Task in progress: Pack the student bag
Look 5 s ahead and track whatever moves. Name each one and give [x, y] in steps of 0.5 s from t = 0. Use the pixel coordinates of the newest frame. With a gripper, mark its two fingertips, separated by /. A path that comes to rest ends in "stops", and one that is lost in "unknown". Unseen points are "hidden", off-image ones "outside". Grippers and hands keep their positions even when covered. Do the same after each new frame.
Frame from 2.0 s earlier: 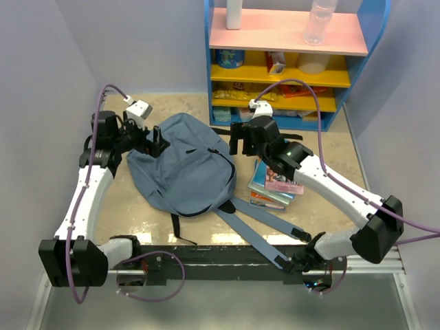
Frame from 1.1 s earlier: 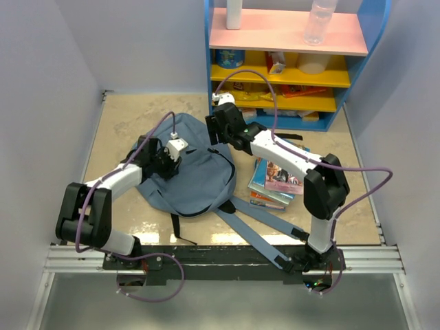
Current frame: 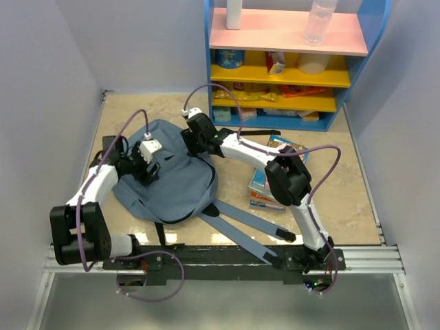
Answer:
robot's left gripper: [147, 163]/[158, 177] [141, 164]/[154, 174] [140, 167]/[153, 178] [140, 167]/[153, 176] [151, 148]/[165, 159] [174, 148]/[187, 157] [167, 138]/[182, 145] [152, 138]/[167, 143] [181, 143]/[192, 152] [181, 143]/[192, 158] [199, 140]/[205, 159]
robot's right gripper: [191, 149]/[204, 143] [185, 156]/[196, 148] [188, 155]/[190, 154] [191, 155]/[191, 155] [195, 157]/[195, 157] [197, 160]/[197, 160] [208, 155]/[208, 155] [220, 153]/[220, 153] [219, 156]/[219, 156] [217, 157]/[217, 157] [216, 159]/[216, 159]

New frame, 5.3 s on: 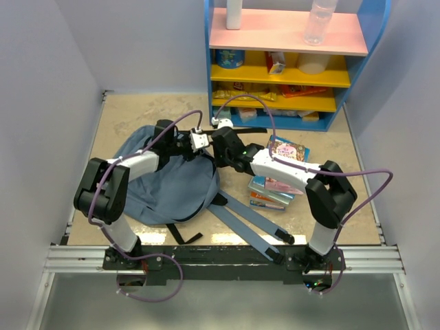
blue-grey backpack: [168, 179] [168, 179] [168, 179] [168, 178] [169, 173] [164, 174] [148, 183] [126, 178] [127, 163] [129, 157] [130, 156]
robot's left gripper: [203, 141]/[206, 152] [202, 142]/[206, 159] [196, 134]/[200, 152] [203, 144]/[203, 155] [205, 140]/[205, 140] [198, 135]/[198, 135] [158, 136]/[158, 136] [135, 130]/[135, 130] [176, 141]/[176, 141] stops
robot's right gripper: [217, 159]/[217, 159] [213, 158]/[213, 158] [208, 157]/[208, 157] [207, 156]/[207, 156] [209, 154]/[209, 154] [218, 158]/[218, 158] [199, 146]/[199, 146] [210, 155]/[210, 155] [186, 163]/[195, 157] [150, 189]/[156, 178] [147, 192]/[160, 180]

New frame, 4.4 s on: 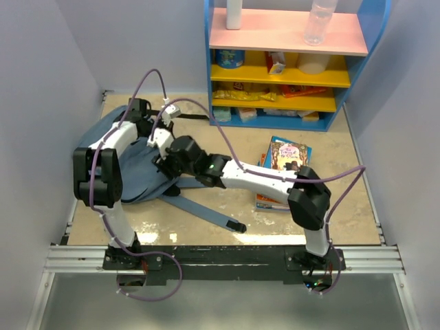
blue-grey backpack: [129, 157] [130, 156] [130, 156] [136, 159] [154, 170] [162, 177] [164, 181] stops
robot's left gripper: [177, 142]/[177, 142] [178, 140]/[179, 140] [179, 138]/[180, 139] [179, 138]/[180, 139] [179, 132]/[180, 134] [183, 140]/[185, 143] [188, 139]/[190, 143] [188, 140]/[190, 144] [187, 142]/[190, 146] stops
robot's right gripper: [159, 169]/[166, 159] [146, 202]/[154, 189] [142, 179]/[161, 172] [154, 181]/[161, 180] [207, 161]/[207, 161] [218, 174]/[223, 175] [201, 153]/[215, 154] [194, 177]/[207, 177] [199, 170]/[210, 172] [206, 165]/[209, 165] [210, 164]/[210, 164]

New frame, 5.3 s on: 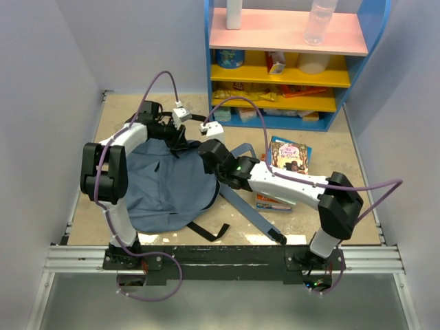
blue-grey backpack: [164, 181] [164, 181] [164, 181] [164, 181] [164, 181] [164, 181] [164, 181] [164, 182] [164, 184] [160, 180] [151, 172]
robot's left gripper: [188, 143]/[190, 146] [188, 143]/[190, 146] [188, 143]/[190, 146] [189, 144]/[191, 147] [189, 144]/[191, 148] [189, 144]/[191, 148] [189, 144]/[191, 148] [189, 144]/[190, 147] [190, 142]/[190, 143] [190, 140]/[190, 140] [168, 123]/[168, 124]
robot's right gripper: [208, 158]/[208, 158] [203, 162]/[206, 155] [205, 171]/[205, 155] [213, 178]/[209, 165] [208, 171]/[205, 164] [208, 169]/[207, 164] [208, 167]/[208, 167] [201, 159]/[201, 159] [208, 168]/[208, 168] [207, 180]/[207, 180] [202, 206]/[202, 206]

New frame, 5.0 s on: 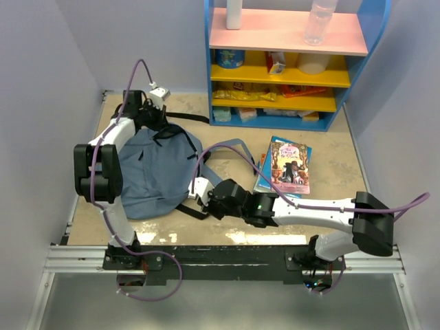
robot's left gripper: [167, 123]/[169, 124] [175, 126]/[179, 129] [148, 122]/[155, 126] [146, 128]/[153, 131] [148, 130]/[154, 134] [151, 131]/[156, 134] [183, 133]/[186, 138] [181, 133]/[184, 140] [176, 133]/[178, 142] [181, 129]/[184, 138] [179, 134]/[181, 144]
robot's right gripper: [202, 205]/[202, 205] [179, 180]/[183, 167] [183, 167]/[185, 156] [190, 167]/[190, 156] [195, 168]/[196, 163] [195, 166]/[195, 166] [195, 163]/[195, 163] stops

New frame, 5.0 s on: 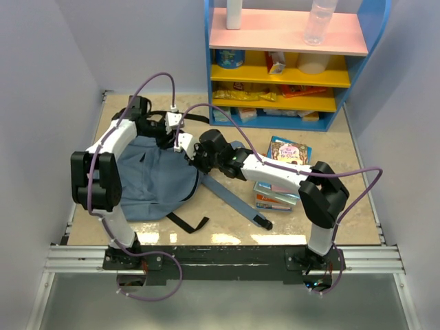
blue-grey backpack: [152, 174] [152, 174] [152, 174] [153, 171] [150, 169] [147, 168] [150, 169] [149, 169] [148, 169] stops
robot's left gripper: [179, 134]/[181, 145] [180, 131]/[182, 142] [187, 133]/[187, 133] [187, 131]/[187, 131] [182, 129]/[182, 129] [172, 126]/[172, 126] [145, 115]/[159, 128] [172, 157]/[175, 179] [184, 170]/[181, 194] [194, 169]/[191, 191] [200, 174]/[196, 192]
robot's right gripper: [193, 163]/[193, 163] [192, 164]/[192, 164] [193, 164]/[193, 164] [195, 178]/[195, 178] [190, 189]/[190, 189] [191, 185]/[191, 185] [209, 168]/[209, 168] [192, 165]/[200, 159] [194, 163]/[205, 158] [194, 160]/[201, 157] [193, 160]/[199, 158]

